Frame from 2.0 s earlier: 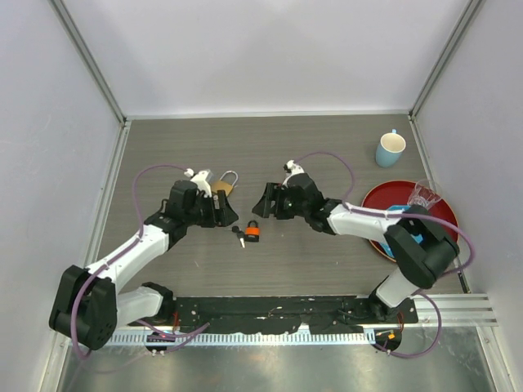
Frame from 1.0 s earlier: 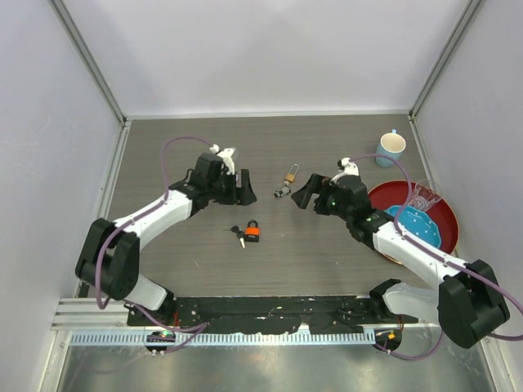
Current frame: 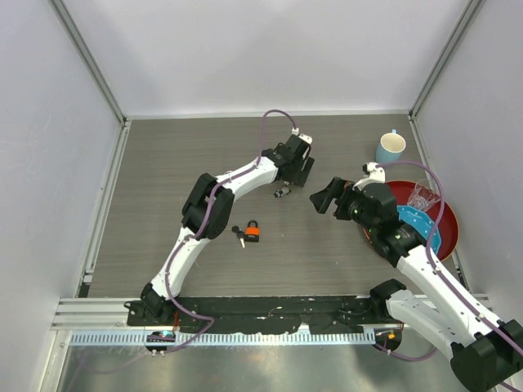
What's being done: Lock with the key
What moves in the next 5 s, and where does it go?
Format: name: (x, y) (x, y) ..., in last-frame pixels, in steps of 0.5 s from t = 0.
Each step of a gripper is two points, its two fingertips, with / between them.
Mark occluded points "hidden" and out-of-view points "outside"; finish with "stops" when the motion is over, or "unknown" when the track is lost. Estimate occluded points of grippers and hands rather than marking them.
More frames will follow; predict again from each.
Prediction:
small brass padlock: hidden hidden hidden hidden (269, 198) (273, 204) (275, 206) (277, 207) (279, 207) stops
key with figurine keychain: (283, 190) (282, 192) (277, 198) (258, 204) (259, 218) (262, 220) (264, 221) (265, 222) (264, 225) (265, 224) (272, 223)
robot's left gripper: (281, 174)/(300, 182) (289, 176)/(295, 178) (278, 185)/(284, 188) (264, 191)/(271, 194) (265, 201)/(271, 204) (270, 203)/(276, 206) (273, 203)/(278, 206) (262, 199)/(280, 209) (264, 200)/(279, 209) (275, 206)/(282, 211) (279, 209)/(282, 211)
robot's right gripper: (313, 196)/(337, 201) (314, 195)/(339, 199) (311, 197)/(335, 200) (300, 198)/(322, 200) (285, 197)/(300, 197) (279, 191)/(288, 193) (275, 190)/(276, 191) (275, 193)/(275, 193) (279, 191)/(279, 191) stops

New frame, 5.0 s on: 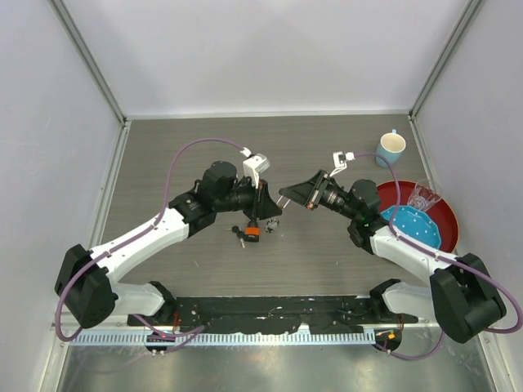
small brass padlock: (281, 205) (280, 210) (266, 201) (267, 207) (267, 212) (267, 216) (276, 217) (278, 217) (266, 195) (260, 199) (261, 206)
key with figurine keychain: (272, 223) (271, 233) (255, 224) (258, 234) (258, 236) (257, 239) (257, 233) (257, 231) (248, 212) (242, 215) (241, 222)
robot's left gripper: (279, 209)/(282, 211) (277, 215)/(279, 217) (266, 211)/(268, 213) (266, 220)/(267, 222) (266, 223)/(267, 225) (266, 223)/(267, 225) (270, 219)/(271, 220) (272, 214)/(273, 215) (260, 198)/(261, 199) (252, 199)/(253, 200) (253, 209)/(254, 211)
robot's right gripper: (280, 190)/(281, 191) (281, 194)/(286, 195) (287, 199)/(298, 198) (279, 203)/(285, 198) (272, 204)/(274, 198) (267, 206)/(267, 205) (284, 211)/(284, 211) (288, 210)/(288, 210) (287, 210)/(293, 206) (283, 203)/(291, 197) (276, 210)/(280, 201)

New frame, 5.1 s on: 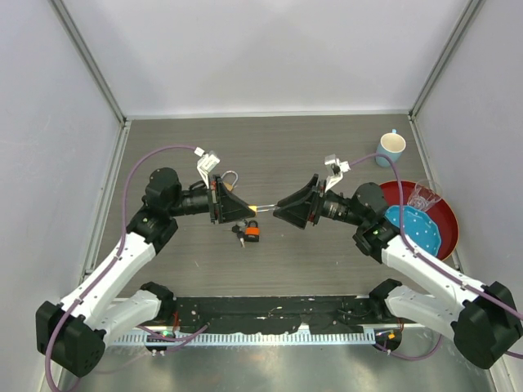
key with figurine keychain: (241, 224) (242, 224) (243, 224) (243, 224) (242, 225) (241, 225) (242, 225) (245, 229) (255, 234) (263, 234) (262, 231)
robot's left gripper: (253, 210)/(254, 211) (255, 210)/(255, 212) (255, 209)/(255, 211) (255, 211)/(255, 213) (254, 211)/(255, 213) (255, 210)/(255, 212) (254, 212)/(255, 214) (254, 215)/(255, 217) (263, 221)/(264, 223) stops
robot's right gripper: (274, 211)/(278, 202) (275, 207)/(277, 200) (274, 208)/(276, 203) (275, 207)/(275, 206) (272, 208)/(272, 207) (268, 207)/(268, 206) (266, 206)/(267, 205) (263, 202)/(264, 201) (254, 195)/(255, 194) (260, 190)/(268, 180) (254, 202)/(257, 197)

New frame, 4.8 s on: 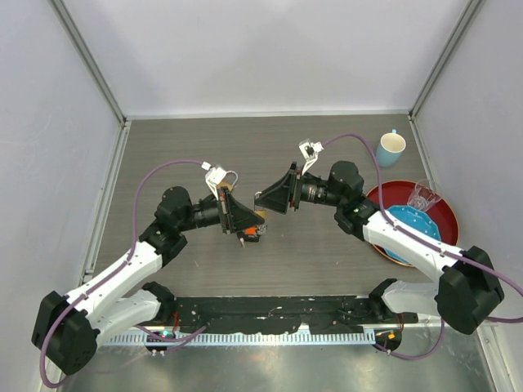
small brass padlock: (260, 207) (260, 207) (261, 208) (264, 206) (265, 205) (264, 203) (264, 200) (264, 199) (266, 191) (269, 203) (272, 230)
key with figurine keychain: (261, 229) (263, 233) (263, 229) (266, 228) (267, 227) (264, 224) (264, 223) (262, 225) (261, 246) (255, 235) (253, 226)
robot's left gripper: (262, 217)/(263, 219) (263, 219)/(264, 220) (258, 216)/(263, 223) (242, 209)/(253, 225) (256, 211)/(265, 224) (266, 218)/(272, 231) (269, 231)/(270, 234) (267, 236)/(268, 238) (265, 256)/(266, 258) (259, 241)/(260, 243) (256, 235)/(258, 236)
robot's right gripper: (255, 202)/(260, 194) (253, 200)/(254, 200) (256, 200)/(256, 199) (261, 196)/(261, 195) (261, 195)/(261, 195) (260, 194)/(260, 193) (260, 189)/(260, 188) (260, 187)/(260, 186) (263, 179)/(264, 179) (266, 194)/(266, 194) (269, 221)/(270, 221)

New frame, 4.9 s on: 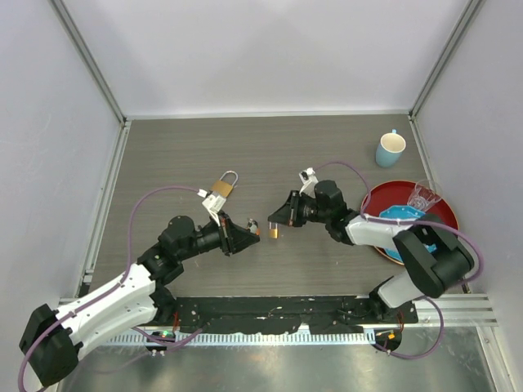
key with figurine keychain: (253, 225) (253, 226) (253, 226) (253, 220) (259, 217) (263, 216) hidden (261, 223) stops
robot's left gripper: (257, 235)/(258, 236) (256, 235)/(257, 236) (256, 236)/(258, 237) (257, 230)/(259, 231) (263, 227)/(266, 227) (262, 226)/(265, 226) (261, 227)/(270, 228) (258, 217)/(277, 219) (245, 208)/(268, 212) (228, 186)/(251, 186) (216, 175)/(236, 172)
robot's right gripper: (270, 219)/(271, 219) (267, 221)/(268, 222) (270, 221)/(274, 222) (269, 219)/(277, 220) (272, 222)/(280, 222) (271, 228)/(277, 229) (275, 229)/(282, 230) (277, 227)/(285, 228) (276, 221)/(289, 222) (260, 201)/(277, 202) (244, 191)/(256, 196)

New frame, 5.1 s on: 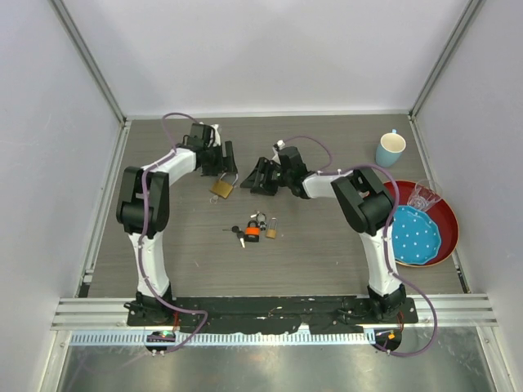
large brass padlock: (225, 185) (225, 187) (225, 193) (231, 200) (232, 202) (232, 202) (232, 201) (231, 200) (220, 183) (221, 205) (226, 221)
robot's left gripper: (218, 174)/(237, 171) (228, 175)/(237, 173) (229, 180)/(235, 178) (222, 190)/(231, 187) (219, 194)/(227, 191) (224, 195)/(228, 193) (228, 195)/(230, 193) (230, 194)/(231, 193) (220, 165)/(221, 165) (222, 195)/(223, 195) (236, 218)/(237, 218)
robot's right gripper: (241, 187)/(251, 192) (240, 185)/(246, 189) (237, 184)/(241, 188) (233, 183)/(238, 187) (238, 190)/(244, 192) (237, 193)/(239, 194) (237, 192)/(238, 193) (238, 194)/(242, 196) (241, 169)/(252, 171) (254, 194)/(263, 186) (240, 219)/(243, 214)

